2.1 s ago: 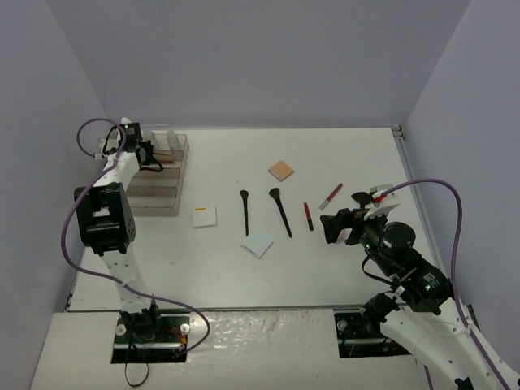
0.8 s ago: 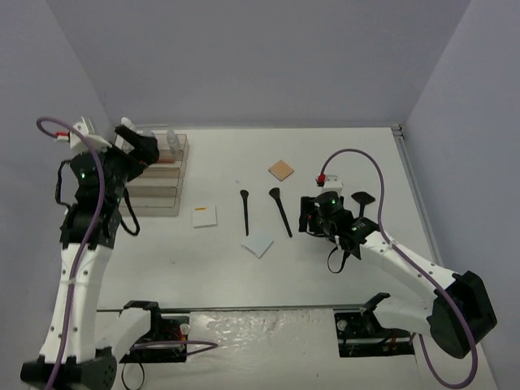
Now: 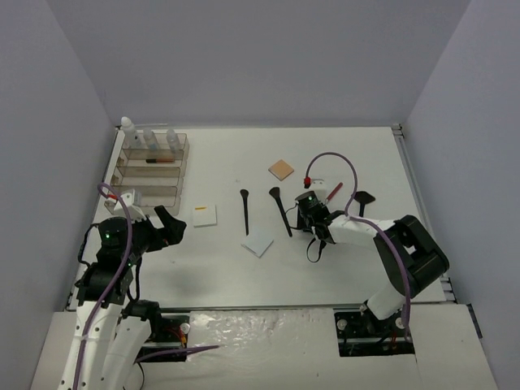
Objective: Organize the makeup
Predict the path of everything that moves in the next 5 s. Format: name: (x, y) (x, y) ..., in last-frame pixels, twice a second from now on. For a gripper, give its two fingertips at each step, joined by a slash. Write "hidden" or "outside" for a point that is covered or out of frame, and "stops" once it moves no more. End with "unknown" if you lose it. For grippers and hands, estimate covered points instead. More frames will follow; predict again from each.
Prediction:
red lip gloss with black cap: hidden (297, 210) (258, 210) (254, 207) (246, 202) (170, 169) (154, 156) (156, 164) stops
robot's left gripper: (160, 231)/(185, 224) (174, 225)/(197, 220) (224, 214)/(245, 213) (248, 201)/(255, 201) (248, 195)/(250, 195) (153, 161)/(153, 159) (146, 151)/(147, 149) (147, 163)/(147, 147) (147, 144)/(165, 124) (154, 193)/(184, 188) (167, 213)/(195, 211)
robot's right gripper: (304, 222)/(311, 222) (297, 217)/(299, 217) (259, 218)/(261, 217) (254, 216)/(255, 215) (250, 218)/(271, 208) (288, 205)/(317, 202) (305, 203)/(335, 203) (308, 204)/(338, 204) (329, 196)/(355, 204) (322, 198)/(339, 205) (324, 200)/(326, 200)

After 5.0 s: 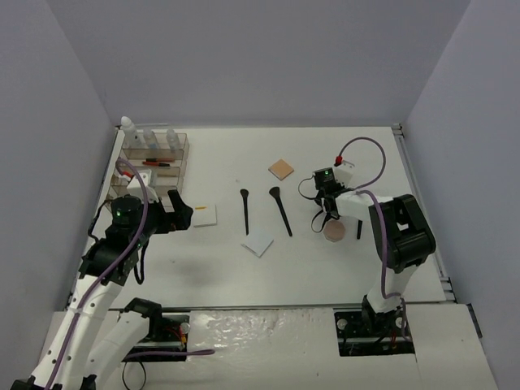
red lip gloss with silver cap: hidden (290, 195) (257, 196) (239, 196) (220, 186) (167, 162) (157, 152) (160, 161) hidden (161, 163) (161, 163)
robot's left gripper: (163, 213)/(191, 210) (197, 208)/(221, 204) (226, 195)/(246, 193) (245, 193)/(247, 192) (225, 178)/(227, 178) (154, 157)/(155, 156) (152, 153)/(152, 147) (148, 161)/(154, 139) (195, 168)/(223, 162) (193, 212)/(220, 211) (190, 219)/(216, 217)
robot's right gripper: (326, 200)/(326, 201) (281, 201)/(282, 200) (246, 212)/(247, 211) (243, 210)/(244, 210) (245, 217)/(266, 205) (283, 206)/(310, 198) (293, 207)/(321, 200) (295, 208)/(323, 202) (300, 208)/(328, 202) (306, 213)/(333, 207) (306, 215)/(333, 209)

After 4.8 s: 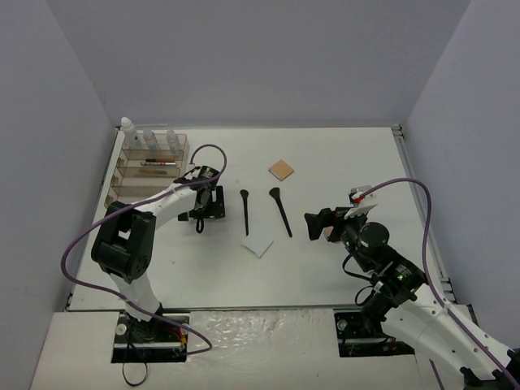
white square case with yellow label: (204, 215) (204, 215) (204, 215) hidden hidden (156, 180) stops
robot's left gripper: (190, 220)/(216, 218) (195, 218)/(219, 215) (194, 217)/(214, 214) (151, 171)/(171, 167) (145, 162)/(164, 161) (146, 172)/(164, 170) (141, 165)/(166, 161) (216, 181)/(242, 190) (242, 235)/(265, 248) (251, 238)/(275, 250) (248, 236)/(273, 247)
robot's right gripper: (306, 215)/(334, 209) (305, 216)/(333, 210) (305, 216)/(332, 210) (304, 218)/(331, 212) (303, 219)/(330, 213) (303, 219)/(330, 213) (302, 220)/(329, 213) (309, 216)/(336, 209) (312, 220)/(339, 213) stops

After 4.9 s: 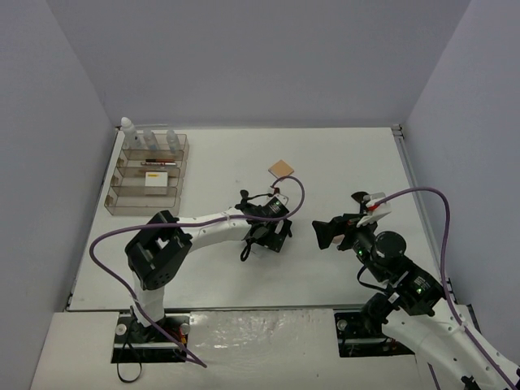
pale blue square case: (260, 245) (259, 245) (258, 245) (238, 231) (187, 192) hidden hidden hidden (131, 180) stops
robot's left gripper: (251, 236)/(275, 246) (245, 236)/(269, 247) (247, 239)/(271, 248) (240, 244)/(258, 250) (179, 186)/(201, 185) (145, 167)/(165, 164) (125, 163)/(144, 160) (122, 169)/(141, 166) (119, 169)/(143, 165) (164, 146)/(189, 145) (241, 154)/(263, 163)

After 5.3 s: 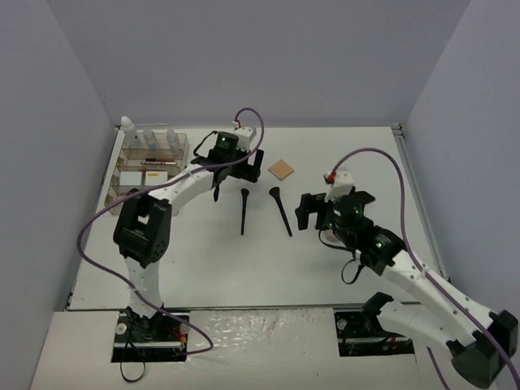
tan square compact: (281, 170) (281, 170) (281, 170) (279, 171) (266, 181) (249, 193) (232, 201) (233, 200) (233, 203) (218, 206) hidden
robot's left gripper: (237, 166)/(259, 173) (192, 170)/(221, 175) (169, 199)/(199, 203) (171, 200)/(200, 204) (177, 202)/(205, 205) (191, 202)/(217, 200) (211, 196)/(228, 193) (224, 203)/(230, 201) (229, 204)/(230, 203) (193, 193)/(194, 192) (139, 163)/(140, 162)
robot's right gripper: (297, 211)/(326, 206) (279, 174)/(301, 166) (271, 173)/(290, 163) (274, 176)/(288, 168) (266, 183)/(278, 175) (237, 202)/(247, 188) (231, 215)/(241, 199) (230, 214)/(240, 198) (230, 219)/(244, 198) (257, 208)/(281, 190) (275, 216)/(301, 203)

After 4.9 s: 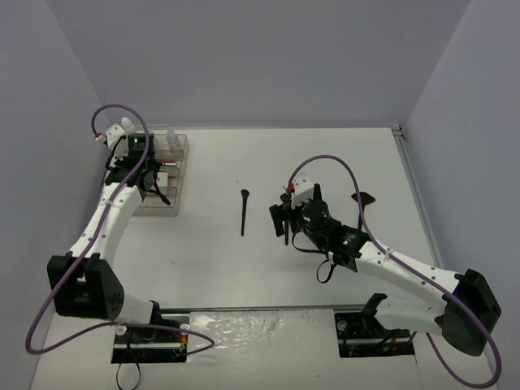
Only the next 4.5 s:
round pink compact: hidden hidden hidden hidden (334, 232) hidden hidden hidden hidden (258, 232)
robot's left gripper: (146, 168)/(147, 167) (130, 165)/(131, 164) (131, 175)/(132, 174) (123, 184)/(139, 167) (131, 172)/(151, 157) (162, 164)/(191, 158) (162, 209)/(190, 207) (164, 209)/(192, 208) (168, 210)/(196, 209) (201, 218)/(224, 220)
robot's right gripper: (273, 215)/(299, 202) (275, 215)/(302, 202) (276, 215)/(302, 202) (280, 211)/(307, 201) (312, 207)/(341, 210) (320, 227)/(346, 237) (323, 234)/(348, 246) (323, 229)/(344, 239) (322, 230)/(338, 236) (266, 235)/(281, 227)

